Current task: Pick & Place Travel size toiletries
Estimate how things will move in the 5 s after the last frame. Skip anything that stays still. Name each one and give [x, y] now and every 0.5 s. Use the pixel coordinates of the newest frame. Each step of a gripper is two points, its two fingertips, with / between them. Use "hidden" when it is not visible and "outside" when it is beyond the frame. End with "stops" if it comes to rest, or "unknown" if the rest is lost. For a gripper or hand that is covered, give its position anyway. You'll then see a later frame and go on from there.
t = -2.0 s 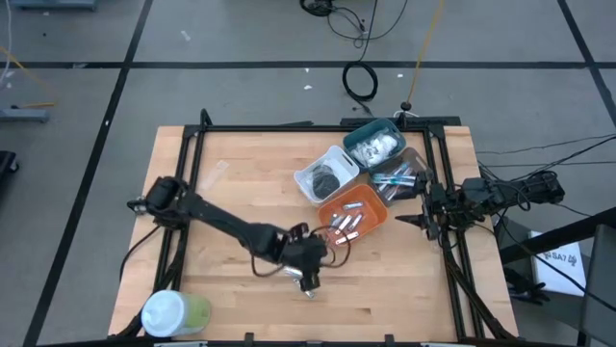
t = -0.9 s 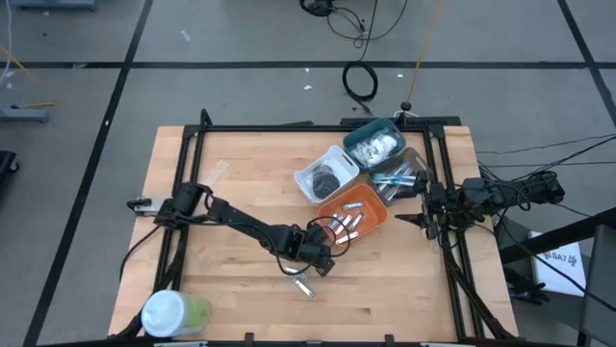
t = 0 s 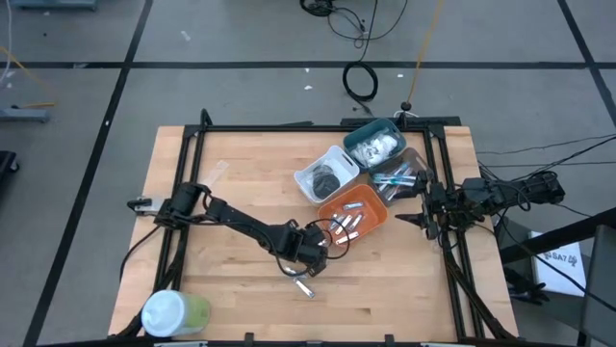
robot's left gripper: [305, 243]/[312, 252] [306, 245]/[310, 250] [303, 248]/[305, 250] [325, 231]/[326, 233] [337, 219]/[340, 223] [335, 222]/[338, 229] [316, 259]/[318, 266] [302, 261]/[302, 269] [304, 272]/[303, 280] [307, 266]/[306, 273] [316, 264]/[316, 267]

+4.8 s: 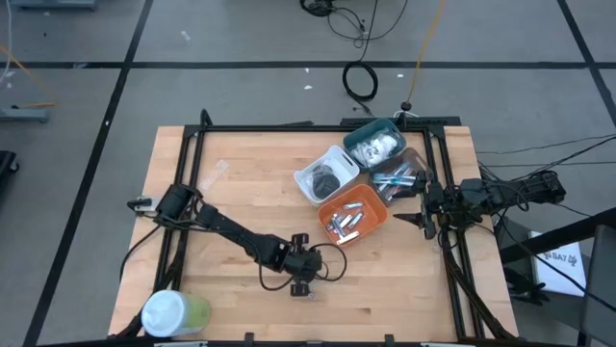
small silver toiletry tube: [303, 288] [303, 288] [303, 288] [303, 288] [303, 288] [303, 288] [303, 288] hidden hidden hidden [353, 220]
robot's left gripper: [309, 266]/[309, 269] [324, 252]/[324, 254] [357, 229]/[357, 232] [354, 222]/[354, 225] [354, 212]/[357, 224] [326, 256]/[319, 273] [306, 287]/[302, 298] [306, 284]/[303, 294] [302, 284]/[301, 286] [346, 226]/[346, 228] [356, 212]/[357, 217]

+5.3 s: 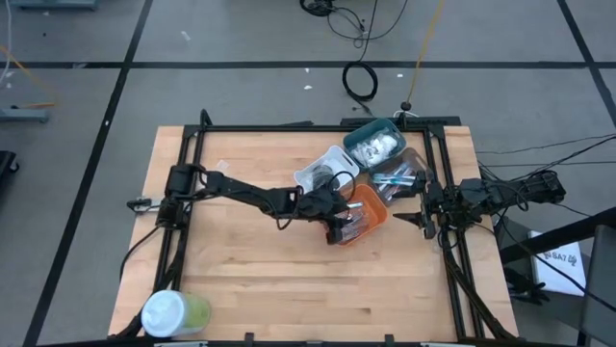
robot's left gripper: [351, 209]/[353, 220] [307, 199]/[304, 218] [249, 187]/[248, 206] [237, 190]/[236, 207] [242, 192]/[242, 208] stops
robot's right gripper: [394, 214]/[392, 197] [394, 215]/[392, 198] [392, 206]/[392, 189] [403, 200]/[403, 182] [395, 206]/[395, 189] [385, 208]/[387, 192] stops

